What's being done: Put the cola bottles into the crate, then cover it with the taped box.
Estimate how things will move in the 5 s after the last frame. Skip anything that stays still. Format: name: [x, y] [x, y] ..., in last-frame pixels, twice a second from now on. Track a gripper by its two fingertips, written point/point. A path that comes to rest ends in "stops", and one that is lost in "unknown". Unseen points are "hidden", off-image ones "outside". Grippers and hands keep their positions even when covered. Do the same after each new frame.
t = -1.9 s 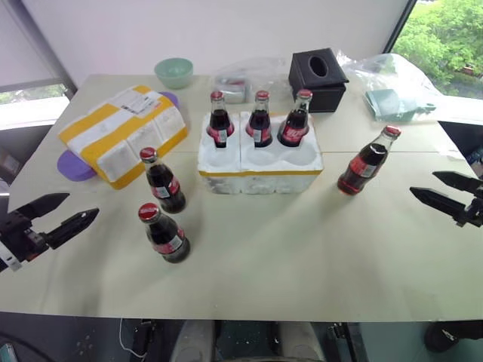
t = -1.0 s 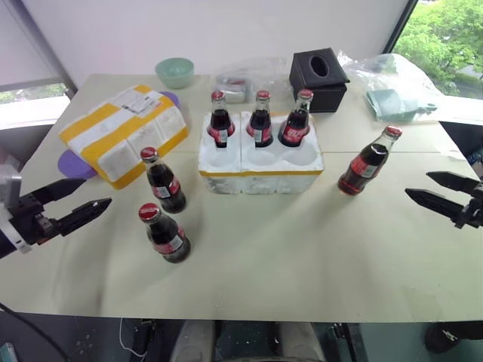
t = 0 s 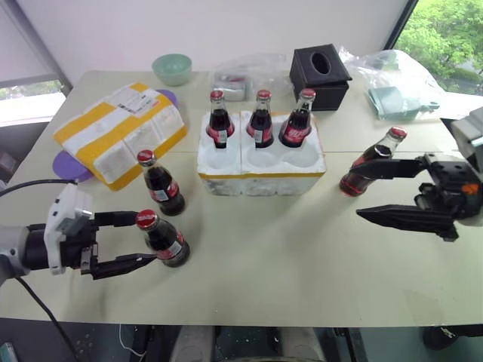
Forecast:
glass cola bottle: [165, 235] [165, 235] [165, 235] [165, 235] [165, 235] [165, 235] [165, 235] [164, 235] [163, 222] [163, 192] [167, 152]
left gripper: [151, 217]/[157, 256] [155, 216]/[163, 255] [162, 222]/[171, 259] [150, 218]/[159, 255] [128, 193]/[139, 226] [130, 207]/[138, 242] [147, 218]/[154, 258] [171, 219]/[176, 259] [182, 212]/[182, 245] [190, 186]/[186, 223] [205, 155]/[194, 195]
right gripper: [349, 170]/[355, 212] [338, 171]/[346, 215] [335, 173]/[342, 216] [335, 175]/[341, 216] [336, 174]/[343, 214] [340, 172]/[345, 212] [341, 173]/[346, 213] [339, 175]/[346, 216] [336, 176]/[343, 218] [333, 178]/[339, 220] [332, 179]/[337, 220]

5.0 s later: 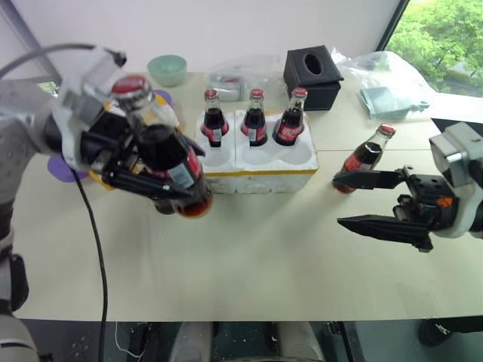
glass cola bottle: [167, 152] [248, 81] [278, 90] [271, 112] [266, 135] [262, 148] [259, 148] stops
left gripper: [205, 155]/[194, 195] [264, 84]/[270, 110] [291, 89]/[300, 108] [279, 106]/[290, 123] [272, 128]/[285, 144] [241, 132]/[257, 152] [171, 123]/[185, 148] [100, 114]/[113, 144] [121, 151]/[132, 180] [146, 164]/[156, 192] [168, 167]/[179, 193]
right gripper: [332, 179]/[337, 220] [332, 176]/[328, 215] [334, 167]/[325, 204] [343, 156]/[327, 188] [345, 151]/[326, 180] [341, 152]/[323, 180] [336, 156]/[320, 183] [331, 159]/[317, 186] stops

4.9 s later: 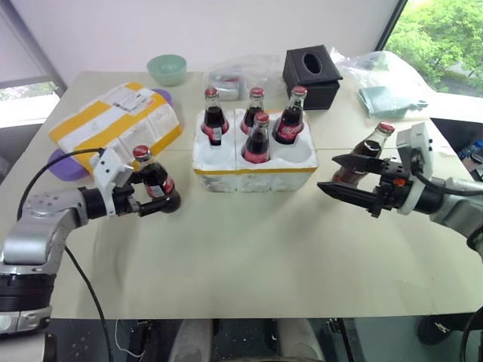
glass cola bottle: [161, 183] [178, 150] [195, 117] [208, 119] [214, 134] [220, 149] [216, 149] stops
glass cola bottle: [365, 161] [365, 161] [365, 161] [365, 161] [365, 161] [365, 161] [365, 161] [365, 161] [364, 160] [364, 158] [366, 141]
left gripper: [164, 173]/[174, 199] [185, 143]/[195, 167] [205, 112]/[216, 136] [218, 113]/[227, 135] [223, 125]/[231, 148] [228, 137]/[235, 161] [205, 132]/[211, 161] [199, 149]/[207, 182] [203, 155]/[213, 188] [205, 154]/[217, 188] [207, 154]/[219, 188]
right gripper: [331, 158]/[317, 184] [331, 160]/[316, 185] [330, 162]/[316, 187] [332, 163]/[316, 187] [335, 163]/[317, 186] [337, 163]/[318, 186] [365, 180]/[340, 196] [395, 180]/[363, 186] [389, 168]/[359, 173] [375, 156]/[349, 163] [366, 135]/[342, 142]

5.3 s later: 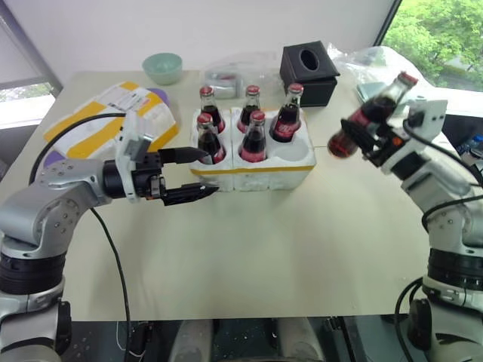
glass cola bottle: [369, 118] [325, 109] [304, 128] [292, 147] stops
left gripper: [208, 153]/[220, 188] [206, 152]/[219, 185] [204, 152]/[217, 185] [191, 148]/[207, 180] [128, 139]/[154, 165] [62, 130]/[113, 164] [89, 134]/[122, 162] outside [27, 160]/[50, 177] [59, 148]/[76, 166] [61, 141]/[78, 160]
right gripper: [365, 114]/[341, 120] [321, 108]/[297, 116] [299, 127]/[275, 136] [311, 129]/[283, 143] [352, 124]/[326, 142] [355, 132]/[335, 157] [342, 140]/[324, 167] [337, 145]/[320, 170] [339, 148]/[323, 175] [347, 143]/[329, 172] [358, 143]/[337, 171]

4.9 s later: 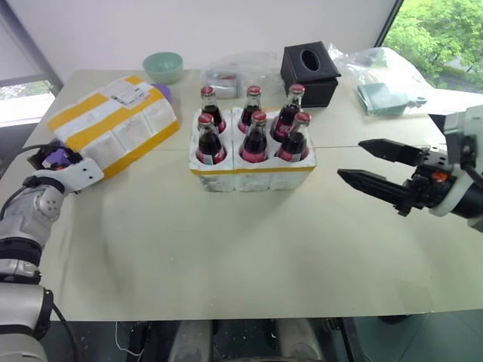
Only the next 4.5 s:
white foam box with yellow tape: [112, 127] [115, 124] [128, 109] [190, 61] [258, 38] [260, 56] [261, 74] [260, 87] [259, 109] [258, 118]
left gripper: [60, 141]/[78, 161] [64, 141]/[78, 156] [75, 127]/[85, 137] [112, 67]/[122, 78] [156, 32]/[165, 44] [163, 44]/[170, 55] [171, 55]/[176, 67] [173, 63]/[178, 75] [181, 80]/[184, 106] [184, 97]/[186, 126]
right gripper: [358, 143]/[337, 171] [360, 142]/[337, 169] [362, 144]/[339, 171] [368, 147]/[344, 171] [374, 149]/[349, 172] [370, 150]/[346, 171] [367, 151]/[343, 171] stops

